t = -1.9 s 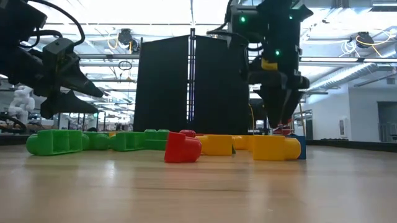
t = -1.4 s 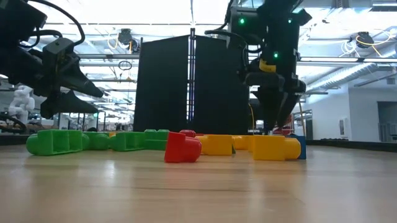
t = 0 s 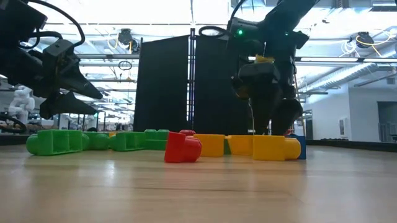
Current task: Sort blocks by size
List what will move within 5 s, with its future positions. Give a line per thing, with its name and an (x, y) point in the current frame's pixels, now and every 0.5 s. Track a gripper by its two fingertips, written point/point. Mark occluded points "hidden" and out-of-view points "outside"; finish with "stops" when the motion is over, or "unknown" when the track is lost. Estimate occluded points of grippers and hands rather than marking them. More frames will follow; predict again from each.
yellow block: (247, 145) (247, 146) (247, 146) (247, 146) (257, 89) hidden hidden hidden hidden hidden hidden
long red block: (182, 147) (182, 147) (182, 147) (182, 147) (182, 147) (182, 147) (182, 147) (182, 147) (182, 147) (182, 147) (166, 147)
robot's right gripper: (257, 136)/(274, 145) (243, 129)/(264, 143) (249, 161)/(266, 167) (252, 165)/(267, 166) (253, 88)/(263, 95) outside outside outside outside/(249, 16) (183, 114)/(217, 134) (166, 130)/(203, 146)

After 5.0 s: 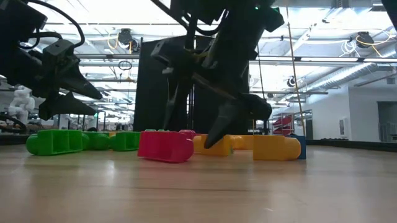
long red block: (166, 147) (166, 147) (166, 147) (167, 143) (172, 127) hidden hidden hidden hidden hidden hidden
robot's right gripper: (166, 130)/(203, 146) (155, 122)/(188, 139) (140, 129)/(174, 144) (154, 165)/(177, 166) (176, 97)/(188, 102) outside outside outside (277, 61)/(309, 65) (261, 109)/(293, 105) (269, 147)/(302, 148)

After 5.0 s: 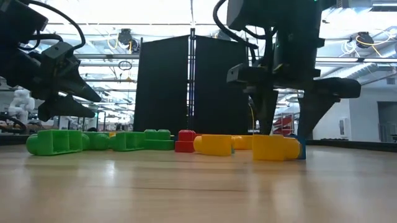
yellow single-stud block: (276, 148) (288, 151) stops
blue block: (294, 147) hidden hidden hidden hidden hidden hidden (161, 45) hidden hidden hidden
robot's right gripper: (269, 147)/(302, 148) (289, 161)/(301, 161) (288, 143)/(288, 143) (273, 122)/(299, 120) (276, 149)/(308, 145) (273, 161)/(296, 160) (269, 159)/(281, 159) (145, 42)/(155, 55) outside outside outside

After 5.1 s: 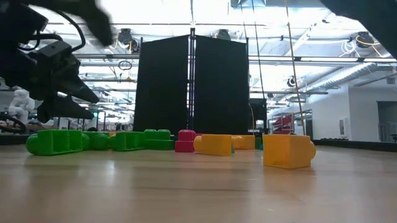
long green block: (55, 142) (55, 142) (55, 142) (60, 143) (86, 144) (121, 126) (224, 24) hidden hidden hidden hidden
robot's right gripper: outside (83, 65)/(111, 82) (52, 109)/(84, 125) (54, 134)/(86, 147) (99, 165)/(115, 168) (114, 152)/(123, 154) (199, 30)/(206, 35) outside outside outside outside

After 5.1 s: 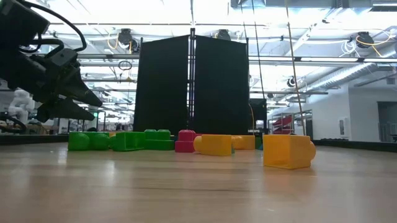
yellow single-stud block: (288, 151) (288, 151) (288, 151) (288, 151) (295, 129) (324, 47) hidden hidden hidden hidden hidden
robot's right gripper: outside (269, 15)/(255, 24) (284, 90)/(257, 94) (305, 158)/(271, 152) (281, 168)/(270, 165) (342, 29)/(330, 42) outside outside outside (295, 13)/(312, 40) (196, 104)/(214, 113)

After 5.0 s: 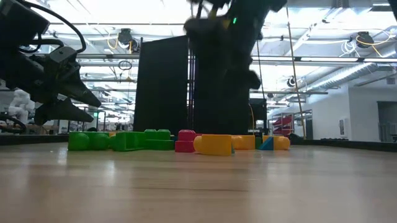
yellow single-stud block: (213, 145) (213, 145) (207, 97) hidden hidden hidden hidden hidden hidden hidden hidden
green two-stud block: (158, 140) (158, 140) (158, 140) (158, 140) (158, 140) (158, 140) (158, 140) (158, 140) (159, 140) (161, 131) (164, 105)
robot's left gripper: (93, 120)/(100, 106) (93, 121)/(100, 107) (94, 119)/(101, 104) (96, 117)/(102, 102) (97, 116)/(103, 100) (87, 66)/(80, 45) (77, 47)/(70, 25) (79, 55)/(77, 36) (79, 56)/(77, 37) (78, 63)/(81, 47) (66, 94)/(77, 81)
robot's right gripper: (196, 104)/(214, 113) (208, 158)/(222, 157) (208, 103)/(215, 105) outside outside outside outside (153, 69)/(174, 77) (156, 135)/(171, 131) (166, 148)/(171, 146) (171, 51)/(176, 53)

